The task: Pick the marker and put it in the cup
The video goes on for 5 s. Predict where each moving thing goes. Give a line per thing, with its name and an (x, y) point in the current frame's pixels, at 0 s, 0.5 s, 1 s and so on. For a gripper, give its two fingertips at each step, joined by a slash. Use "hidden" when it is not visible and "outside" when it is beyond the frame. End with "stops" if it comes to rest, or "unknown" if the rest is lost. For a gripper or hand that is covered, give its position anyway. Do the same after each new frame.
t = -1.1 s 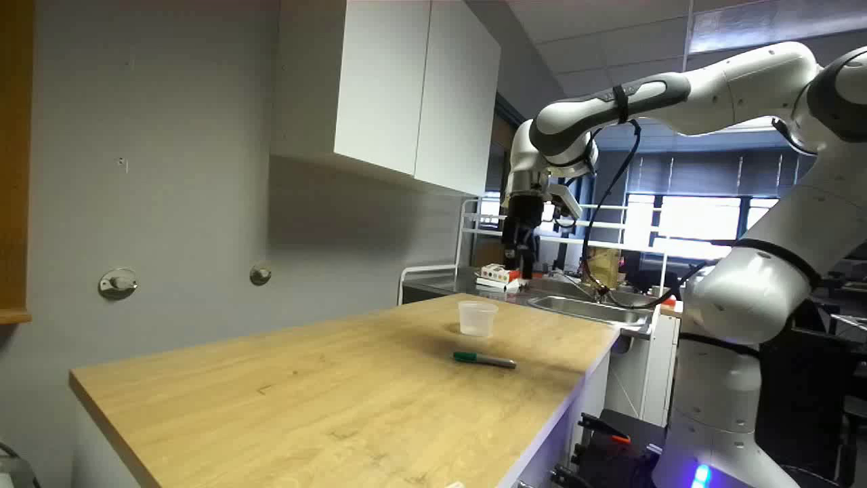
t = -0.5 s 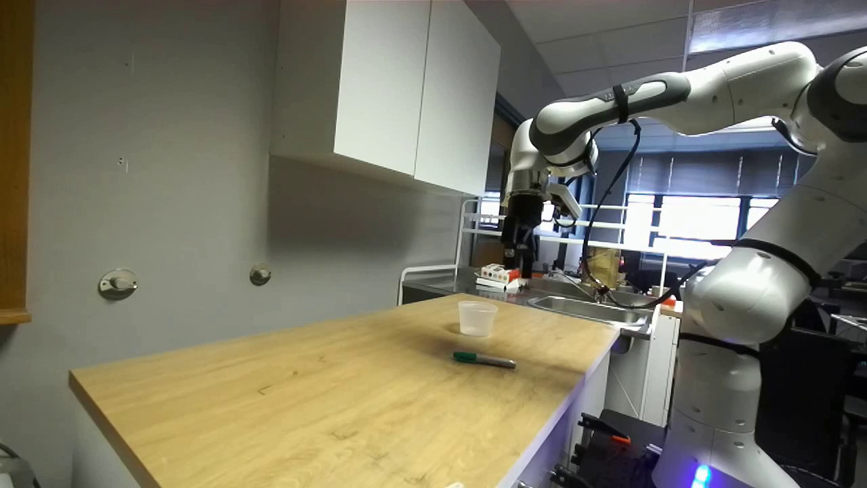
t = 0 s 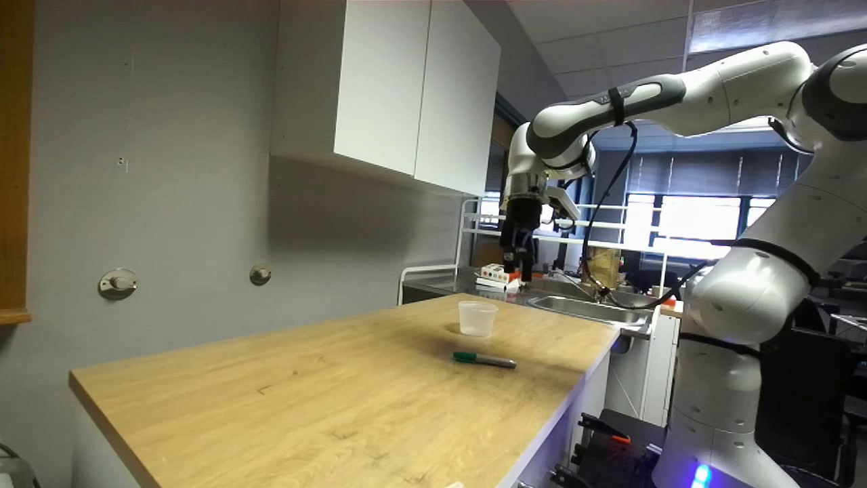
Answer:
green-capped marker: (484, 361) (484, 361) (484, 361) (484, 361) (484, 361) (484, 360) (480, 348) (470, 320) (476, 300) (482, 280) (484, 277)
gripper: (525, 280)/(509, 273) (512, 298)/(497, 293) (504, 323)/(495, 324) (502, 342)/(496, 349) (496, 353)/(490, 360) (491, 358)/(488, 362) (486, 353)/(484, 355) (471, 316)/(467, 317) (468, 277)/(462, 278) (479, 266)/(474, 265) (494, 275)/(488, 275)

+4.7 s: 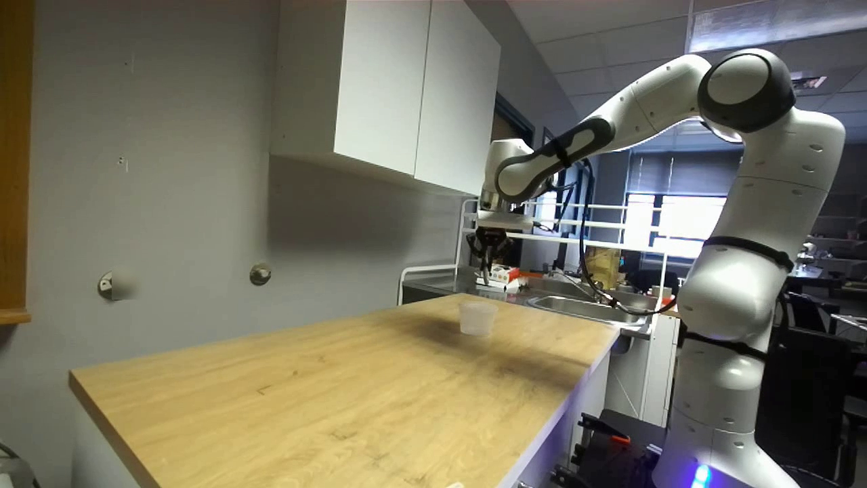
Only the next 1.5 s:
green-capped marker: (485, 271) (483, 282) (480, 294) (475, 310)
gripper: (488, 269)/(482, 268) (494, 282)/(488, 281) (483, 294)/(477, 294) (487, 294)/(465, 294)

